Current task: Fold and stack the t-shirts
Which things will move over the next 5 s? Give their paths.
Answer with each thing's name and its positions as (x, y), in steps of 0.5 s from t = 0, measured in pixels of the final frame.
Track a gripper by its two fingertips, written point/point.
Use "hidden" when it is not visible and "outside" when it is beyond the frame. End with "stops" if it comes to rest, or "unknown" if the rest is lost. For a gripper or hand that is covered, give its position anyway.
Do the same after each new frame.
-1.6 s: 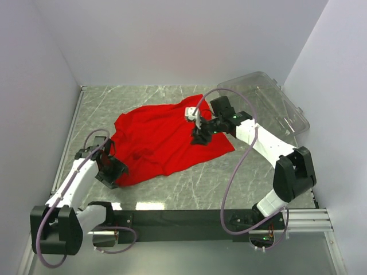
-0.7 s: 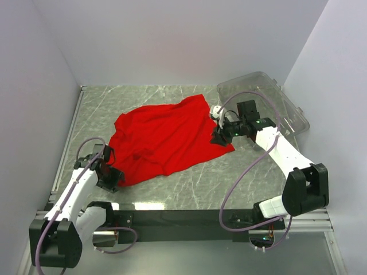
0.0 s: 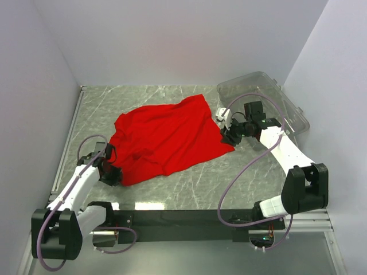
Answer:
red t-shirt: (166, 139) (166, 139) (166, 139) (166, 139) (166, 137) (162, 126) (141, 109) (144, 105) (155, 121) (156, 140) (155, 129)
robot's left gripper: (120, 182)/(121, 180) (119, 178)/(119, 178) (119, 178)/(119, 178) (119, 178)/(119, 178) (119, 178)/(119, 178) (104, 146)/(104, 146) (57, 104)/(57, 104) (16, 55)/(16, 55) (66, 67)/(66, 67) (102, 100)/(102, 100) (109, 82)/(109, 82)
robot's right gripper: (221, 142)/(223, 136) (229, 148)/(230, 142) (234, 151)/(235, 145) (231, 153)/(231, 147) (230, 149)/(230, 149) (226, 118)/(226, 118) (240, 58)/(240, 58) (259, 21)/(259, 21) (235, 52)/(235, 52) (209, 87)/(209, 87) (208, 72)/(208, 72)

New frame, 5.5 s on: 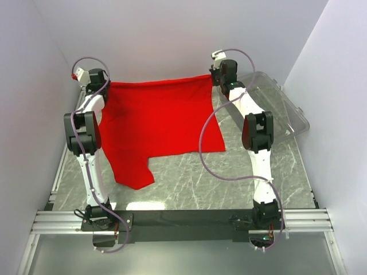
robot's left gripper: (104, 83)/(104, 83) (108, 83)/(108, 83) (108, 82)/(108, 82) (107, 83)/(107, 83) (109, 92)/(109, 92) (109, 92)/(109, 92) (108, 95)/(108, 95) (109, 98)/(109, 98) stops
robot's right gripper: (212, 77)/(212, 77) (213, 77)/(213, 77) (211, 76)/(211, 76) (206, 78)/(206, 78) (209, 84)/(209, 84) (210, 83)/(210, 83) (213, 80)/(213, 80) (213, 81)/(213, 81) (212, 82)/(212, 82) (211, 87)/(211, 87) (211, 94)/(211, 94)

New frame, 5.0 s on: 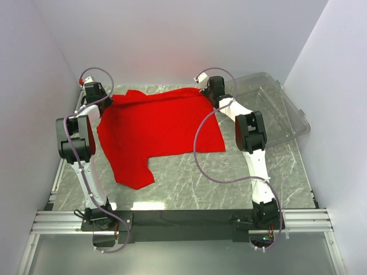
robot's left gripper: (110, 100)/(110, 100) (106, 97)/(106, 97) (107, 100)/(107, 100) (108, 105)/(108, 105) (107, 107)/(110, 105) (98, 95)/(110, 87) (108, 90)/(117, 83) (114, 99)/(120, 92) (118, 96)/(118, 96) (118, 99)/(118, 99) (116, 114)/(123, 112)
robot's right gripper: (211, 94)/(211, 94) (213, 89)/(213, 89) (213, 91)/(213, 91) (213, 91)/(213, 91) (212, 92)/(215, 90) (207, 87)/(214, 81) (199, 89)/(206, 82) (201, 99)/(208, 93) (203, 97)/(211, 91) (207, 96)/(214, 89) (208, 96)/(216, 89)

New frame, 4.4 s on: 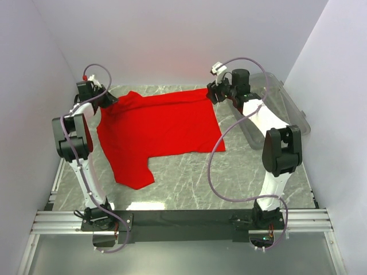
robot's left gripper: (118, 99)/(118, 99) (117, 111)/(124, 109) (104, 96)/(112, 91) (110, 107)/(116, 101) (112, 107)/(117, 102) (115, 102)/(115, 102) (118, 103)/(118, 103) (122, 103)/(122, 103) (138, 123)/(138, 123) (128, 123)/(133, 121) (127, 108)/(134, 105)

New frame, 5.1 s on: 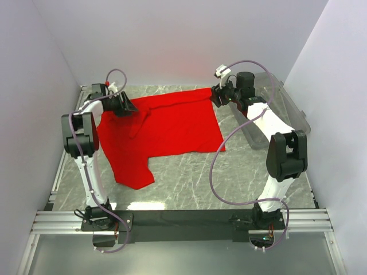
robot's left gripper: (132, 113)/(138, 110) (135, 112)/(138, 110) (140, 113)/(140, 113) (150, 120)/(150, 120) (157, 124)/(162, 122) (138, 116)/(145, 114) (137, 135)/(142, 131) (131, 134)/(135, 129) (137, 139)/(141, 135) (140, 138)/(141, 137) (137, 138)/(137, 138)

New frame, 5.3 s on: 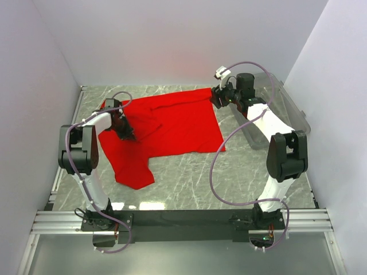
robot's left gripper: (136, 138)/(136, 138) (128, 138)/(135, 134) (99, 110)/(104, 104) (99, 109)/(102, 104) (103, 103)/(104, 99) (105, 102)/(106, 98) (107, 103)/(108, 101) (106, 101)/(106, 101) (102, 103)/(102, 103) (100, 104)/(100, 104) (96, 101)/(96, 101)

